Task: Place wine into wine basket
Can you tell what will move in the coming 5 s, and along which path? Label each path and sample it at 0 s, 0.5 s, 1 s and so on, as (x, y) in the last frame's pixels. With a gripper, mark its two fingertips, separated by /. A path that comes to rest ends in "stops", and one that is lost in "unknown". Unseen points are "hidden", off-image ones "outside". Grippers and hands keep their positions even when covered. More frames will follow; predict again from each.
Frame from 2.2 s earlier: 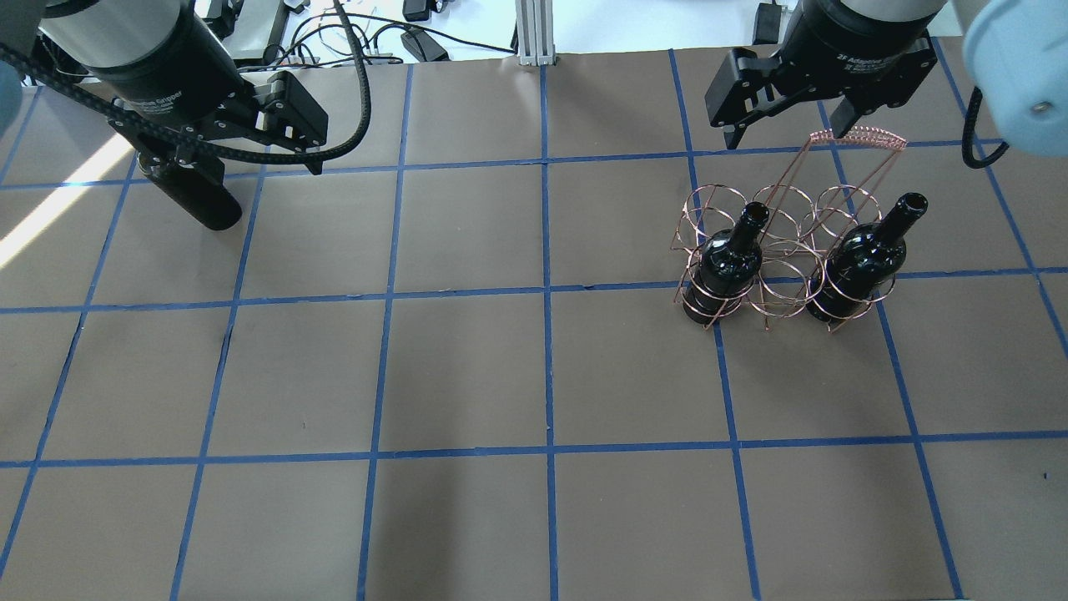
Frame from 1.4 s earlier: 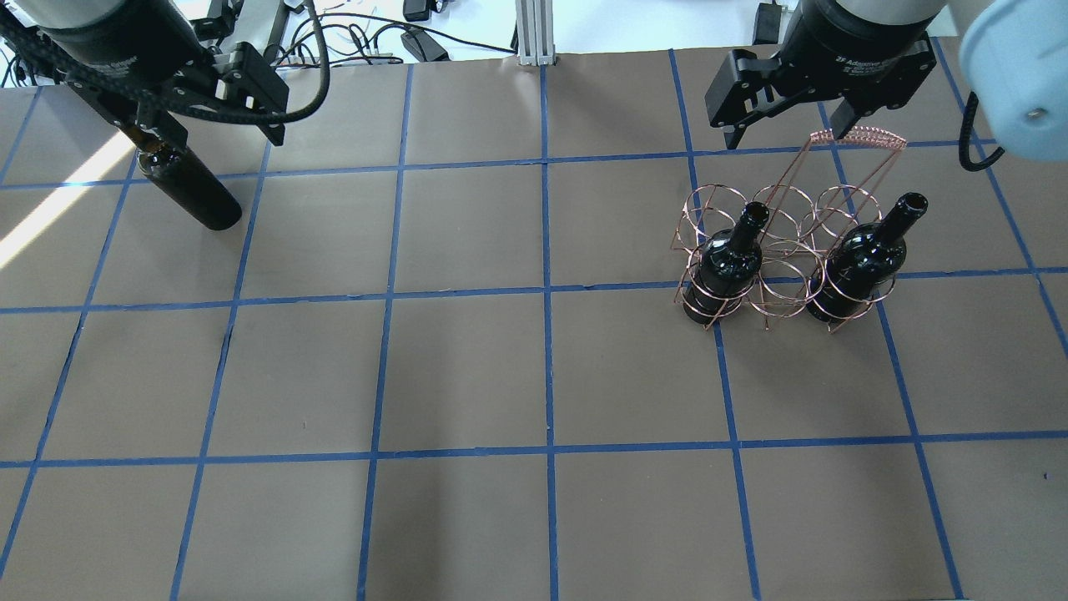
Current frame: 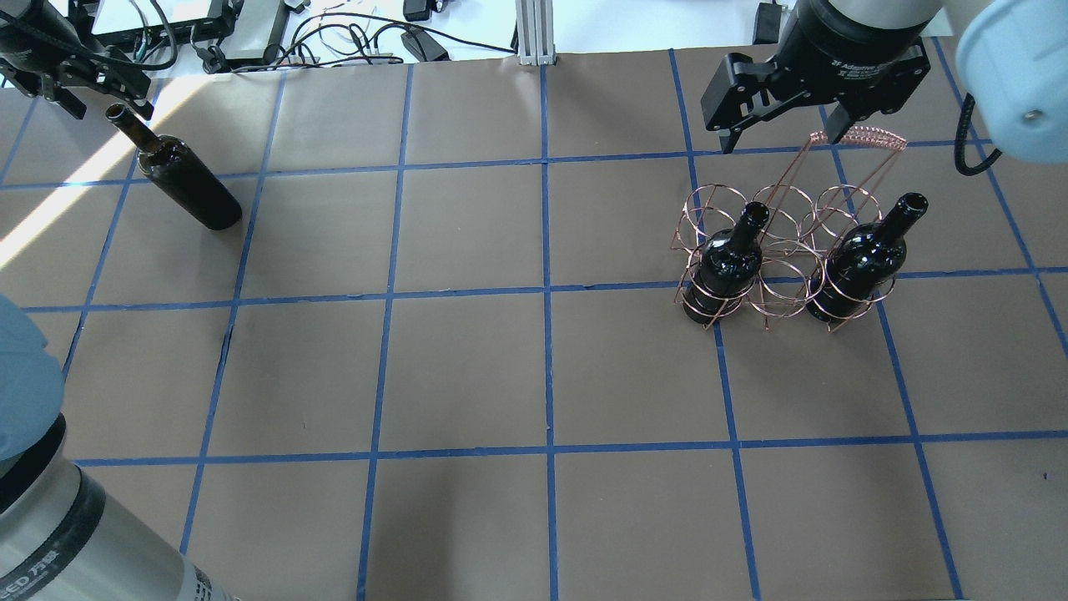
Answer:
dark wine bottle: (185, 179) (185, 179) (195, 175) (245, 194) (358, 237) (461, 283) (495, 298) (503, 307) stops
robot's left gripper: (86, 117)/(149, 117) (106, 124)/(152, 122) (124, 119)/(147, 118) (185, 129)/(210, 127) (311, 183)/(338, 177) (442, 244)/(468, 236) (465, 259)/(491, 251) (463, 271)/(503, 260) (380, 237)/(460, 210) (259, 213)/(352, 203) (237, 213)/(329, 214)

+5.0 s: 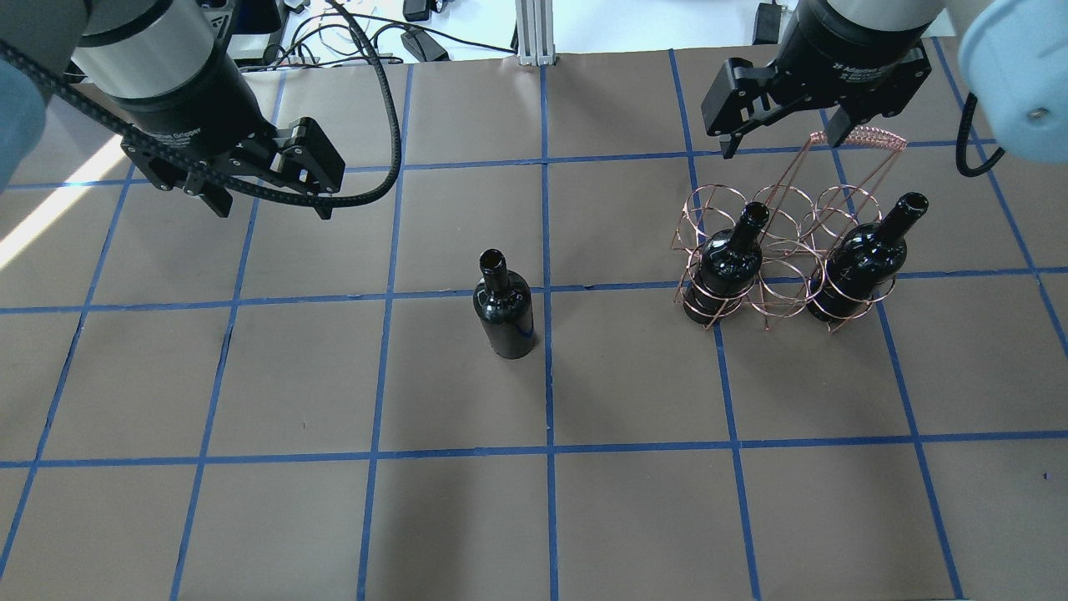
dark wine bottle: (504, 309) (504, 309) (504, 309) (504, 309) (504, 309) (504, 309) (504, 309) (506, 309) (507, 309) (587, 315) (666, 321)
robot's left gripper: (237, 213)/(329, 214) (232, 210)/(323, 210) (230, 206)/(322, 206) (223, 205)/(315, 204) stops
robot's right gripper: (727, 150)/(825, 140) (612, 190)/(711, 186) (467, 229)/(555, 234) (457, 254)/(536, 259) (465, 266)/(542, 271) (470, 269)/(535, 274) (474, 279)/(533, 284) (480, 285)/(529, 288) (492, 287)/(518, 288) (503, 269)/(530, 271) (615, 275)/(648, 275)

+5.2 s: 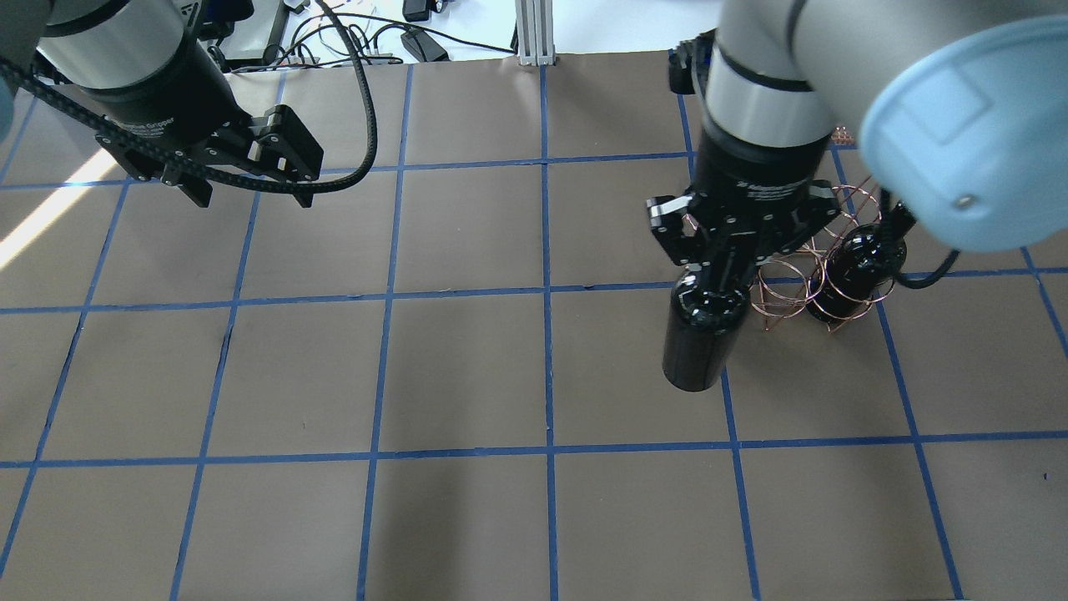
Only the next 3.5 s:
dark wine bottle: (704, 324) (802, 257) (814, 221) (816, 217) (809, 227) (800, 243) (795, 254) (792, 263)
robot's right gripper: (703, 279)/(738, 276) (832, 213)/(865, 209) (834, 174)/(865, 171) (834, 174)/(864, 169) (828, 183)/(857, 179) (814, 202)/(842, 198) (818, 220)/(845, 217) (809, 208)/(870, 203)

